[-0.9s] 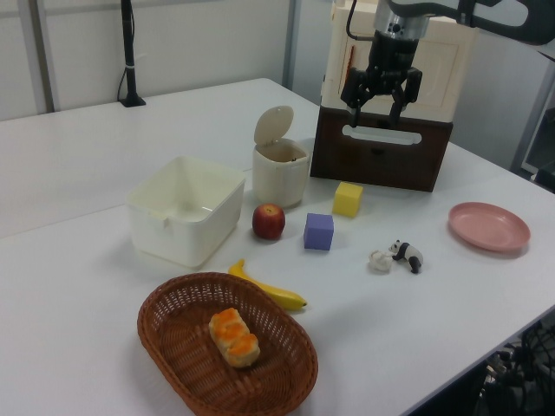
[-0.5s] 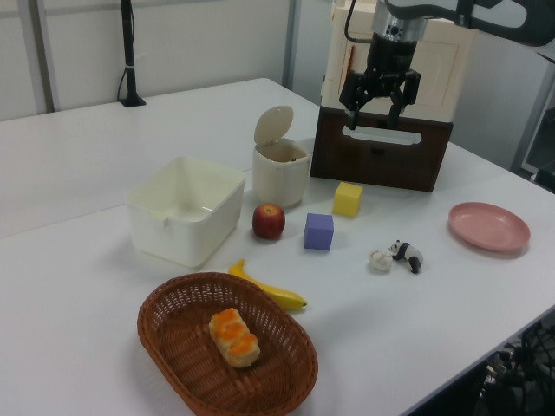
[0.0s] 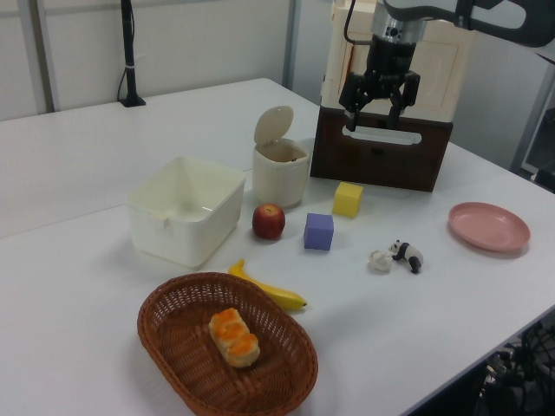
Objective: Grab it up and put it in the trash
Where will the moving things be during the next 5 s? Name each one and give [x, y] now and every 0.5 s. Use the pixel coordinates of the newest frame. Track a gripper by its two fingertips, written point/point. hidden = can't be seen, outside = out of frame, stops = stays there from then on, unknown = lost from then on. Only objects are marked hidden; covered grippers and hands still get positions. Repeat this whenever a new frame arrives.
gripper: [389, 127]/[351, 130] [393, 138]/[355, 142] [403, 153]/[365, 156] [421, 193]/[380, 192] [412, 222]/[371, 222] [410, 232]/[370, 233] [409, 241]/[371, 244] [403, 249]/[365, 252] [402, 249]/[364, 252] [394, 252]/[356, 255] [392, 257]/[357, 261]

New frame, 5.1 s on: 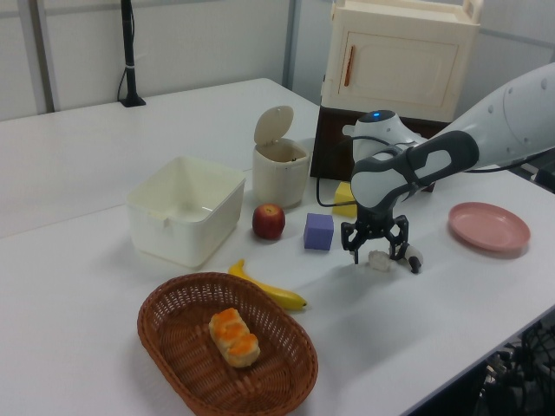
crumpled white paper ball: [380, 261] [376, 260] [368, 238] [352, 176] [321, 141] [302, 141] [295, 143] [293, 146] hidden hidden hidden
gripper: [392, 258]/[357, 262] [380, 262]/[368, 264] [372, 241]/[360, 242] [356, 178]/[345, 178] [325, 139]/[314, 138] [302, 139]/[292, 138] [295, 139]/[285, 139] [298, 142]/[281, 142] [307, 139]/[274, 140] [332, 128]/[296, 129] [358, 143]/[320, 151]

